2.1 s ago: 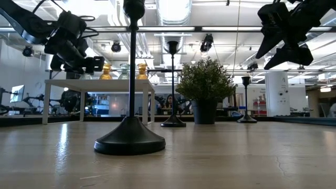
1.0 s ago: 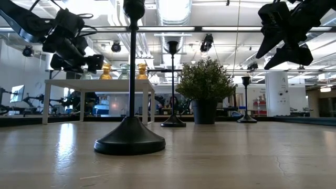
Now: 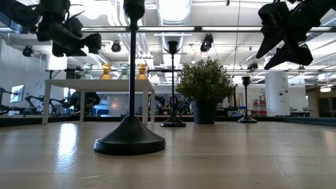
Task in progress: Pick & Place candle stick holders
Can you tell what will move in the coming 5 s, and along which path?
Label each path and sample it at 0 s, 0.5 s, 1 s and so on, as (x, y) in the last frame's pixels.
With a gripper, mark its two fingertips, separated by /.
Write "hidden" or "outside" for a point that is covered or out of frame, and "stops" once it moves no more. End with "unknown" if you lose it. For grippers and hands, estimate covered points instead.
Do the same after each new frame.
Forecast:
robot's left gripper: (86, 53)/(97, 52) (88, 17)/(97, 13) outside outside outside outside (118, 9)/(118, 9) (124, 12)/(124, 10) (138, 42)/(139, 36) (157, 62)/(159, 58) (170, 69)/(173, 66)
robot's right gripper: (257, 58)/(264, 68) (256, 58)/(264, 68) (229, 8)/(231, 22) outside outside outside (197, 10)/(198, 15) (188, 44)/(191, 49) (200, 46)/(203, 52) (221, 27)/(223, 31) (225, 28)/(226, 32)

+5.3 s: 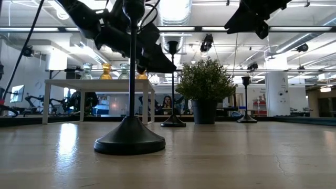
tall black candlestick holder: (173, 84) (171, 64) (168, 45) (158, 40) (146, 46) (141, 49) stops
robot's left gripper: (171, 71)/(174, 68) (176, 67)/(177, 66) (174, 33)/(175, 32) (161, 25)/(162, 25) (147, 34)/(148, 33) (143, 40)/(143, 40) (141, 42)/(141, 42) (140, 43)/(141, 43) (138, 45)/(141, 44) (134, 43)/(140, 39) (118, 28)/(123, 22)
robot's right gripper: (225, 28)/(226, 32) (225, 29)/(226, 32) (226, 30)/(227, 33) (226, 31)/(227, 34) (228, 34)/(229, 36) (228, 33)/(229, 37) (228, 34)/(229, 36) (228, 34)/(229, 36) (228, 34)/(229, 37) (228, 33)/(229, 37) (233, 39)/(235, 42)

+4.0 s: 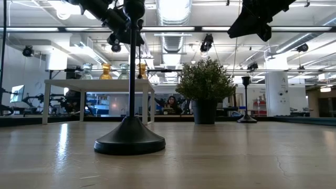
short black candlestick holder: (247, 100) (247, 100) (247, 100) (247, 100) (247, 100) (247, 100) (248, 99) (252, 90) (249, 52) (223, 31) (198, 10)
robot's left gripper: (138, 45)/(141, 44) (134, 43)/(140, 39) (118, 28)/(123, 22) outside outside outside outside outside outside outside outside
robot's right gripper: (228, 34)/(229, 37) (228, 33)/(229, 37) (233, 39)/(235, 42) (261, 68)/(265, 69) (247, 84)/(259, 86) (242, 94)/(253, 96) (238, 100)/(248, 101) (248, 92)/(249, 92) (247, 40)/(247, 40) outside outside

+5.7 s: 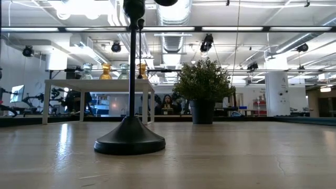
short black candlestick holder: (166, 1) (154, 2) (153, 2) (153, 2) (142, 5) (124, 11) (111, 33) (112, 47) (116, 53) (119, 57) (119, 57)
robot's left gripper: outside outside outside outside outside (128, 9)/(129, 8) (113, 38)/(114, 38) (113, 54)/(114, 54) (120, 61)/(121, 60) (122, 65)/(122, 65) (120, 66)/(123, 64)
robot's right gripper: outside outside outside outside outside (192, 4)/(195, 11) (209, 14)/(214, 19) (215, 20)/(220, 25) stops

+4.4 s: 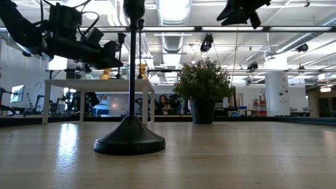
robot's left gripper: (121, 65)/(122, 65) (120, 66)/(123, 65) (116, 62)/(120, 61) (107, 46)/(108, 42) outside outside outside outside (101, 16)/(100, 16) (126, 25)/(125, 25) (124, 38)/(123, 37)
robot's right gripper: (217, 20)/(221, 24) (217, 20)/(221, 24) (218, 20)/(221, 24) (216, 17)/(218, 22) outside outside outside (221, 5)/(222, 7) (225, 2)/(225, 4) outside (262, 11)/(262, 11)

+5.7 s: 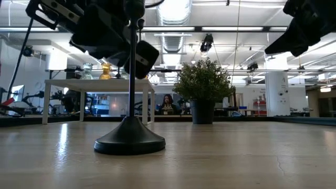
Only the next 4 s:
medium black candlestick holder: (131, 76) (131, 76) (131, 76) (131, 76) (129, 75) (121, 60) (122, 25) (81, 25) (83, 35)
robot's left gripper: (129, 44)/(124, 40) (148, 54)/(127, 40) (145, 51)/(123, 36) (147, 43)/(124, 27) (142, 37)/(131, 30) (139, 12)/(137, 10) (129, 6)/(128, 5) (88, 20)/(88, 20) (88, 33)/(88, 33)

